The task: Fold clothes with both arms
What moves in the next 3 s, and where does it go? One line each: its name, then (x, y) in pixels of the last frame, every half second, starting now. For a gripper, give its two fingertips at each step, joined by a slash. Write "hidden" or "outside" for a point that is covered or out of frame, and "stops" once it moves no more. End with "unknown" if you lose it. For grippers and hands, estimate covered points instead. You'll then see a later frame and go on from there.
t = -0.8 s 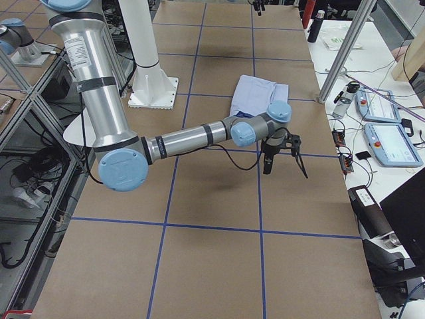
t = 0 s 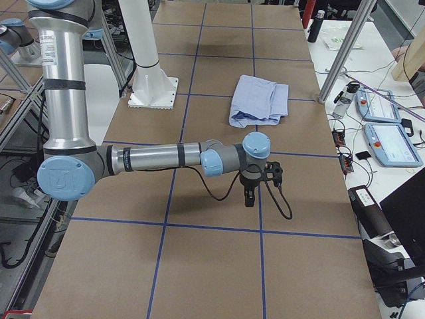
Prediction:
robot's right gripper: (242, 184)/(243, 204) (234, 180)/(236, 200) (235, 180)/(236, 201) (235, 179)/(236, 200) (234, 176)/(235, 197) (231, 176)/(232, 196) (230, 179)/(231, 198)

